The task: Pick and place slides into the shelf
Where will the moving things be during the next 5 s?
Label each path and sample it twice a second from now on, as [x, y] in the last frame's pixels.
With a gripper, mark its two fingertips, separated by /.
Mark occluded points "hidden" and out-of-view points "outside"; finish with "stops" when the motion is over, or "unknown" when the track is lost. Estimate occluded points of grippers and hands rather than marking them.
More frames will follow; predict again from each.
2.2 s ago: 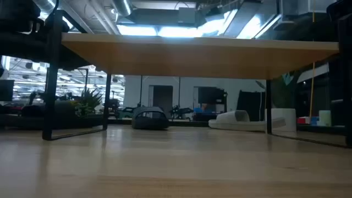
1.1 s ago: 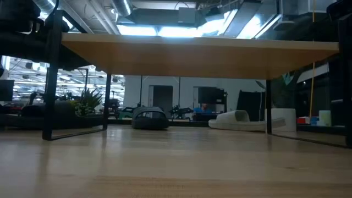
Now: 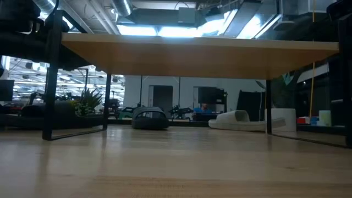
robot's left gripper: [101, 63]/[101, 63] [101, 63]/[101, 63] [101, 63]/[101, 63] [101, 63]/[101, 63] [101, 63]/[101, 63] [100, 60]/[100, 60] [100, 60]/[100, 60] [100, 60]/[100, 60] [101, 57]/[101, 57] [101, 49]/[101, 49] [105, 35]/[105, 35]
robot's right gripper: [314, 25]/[312, 26] [314, 25]/[312, 26] [314, 25]/[312, 26] [314, 25]/[312, 26] [314, 26]/[312, 27] [314, 26]/[312, 27] [314, 26]/[312, 27] [314, 26]/[312, 27] [308, 22]/[306, 23] outside [302, 5]/[301, 5]

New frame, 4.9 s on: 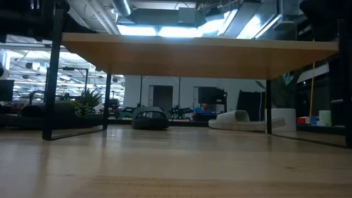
robot's left gripper: [103, 38]/[103, 38] [114, 40]/[114, 40] [121, 43]/[121, 43] [122, 36]/[122, 36] [123, 26]/[123, 26] stops
robot's right gripper: [304, 3]/[303, 3] [291, 12]/[291, 12] [295, 12]/[295, 12] [293, 7]/[293, 7] outside outside outside outside outside outside outside

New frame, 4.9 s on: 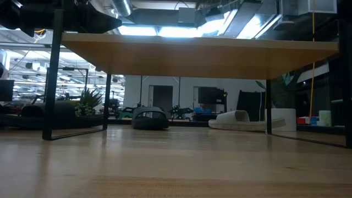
robot's left gripper: [123, 24]/[123, 24] [123, 26]/[123, 26] [122, 29]/[122, 29] [122, 30]/[122, 30] [122, 33]/[122, 33] stops

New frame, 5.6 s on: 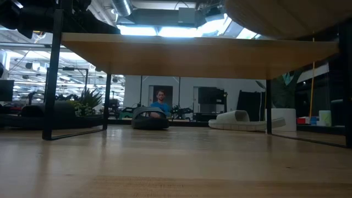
white slide sandal: [289, 10] [257, 9] [233, 3] [227, 10] [230, 9] [232, 7] [243, 10] [258, 15] [271, 19] [274, 19] [278, 21]
robot's right gripper: outside outside outside outside [228, 1]/[228, 1] outside [247, 17]/[247, 16] [255, 26]/[255, 25] [261, 19]/[261, 19] [265, 15]/[265, 14] [255, 31]/[255, 31]

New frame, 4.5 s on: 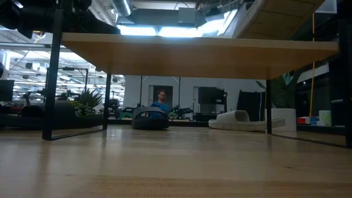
white slide sandal: [274, 19] [278, 21] [280, 21] [280, 20] [269, 17] [255, 13] [279, 22] [294, 24] [301, 25] [305, 30] [305, 33]
wooden shelf with black metal legs: [196, 66] [196, 66] [196, 66] [196, 66] [196, 66] [196, 66] [202, 67] [207, 68] stops
robot's right gripper: [265, 15]/[265, 14] [255, 31]/[255, 31] [256, 31]/[256, 31] [255, 31]/[255, 31] [258, 11]/[258, 10] outside [266, 27]/[266, 27] [271, 30]/[271, 30] [272, 32]/[272, 32] [273, 41]/[273, 41] [273, 42]/[273, 41]

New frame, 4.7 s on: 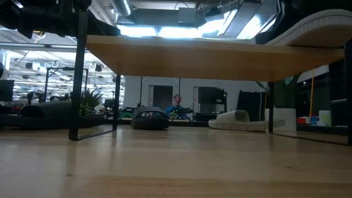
white slide sandal: [305, 33] [305, 33] [294, 20] [297, 21] [304, 23] [302, 25] [300, 26] [298, 34] stops
robot's right gripper: [273, 42]/[272, 41] [273, 42]/[273, 41] [271, 24]/[270, 24] [273, 24]/[272, 24] [274, 34]/[274, 34] [273, 35]/[272, 34] [270, 35]/[270, 35] [267, 46]/[266, 46] [268, 48]/[266, 45] [265, 42]/[262, 36] [263, 26]/[260, 23]

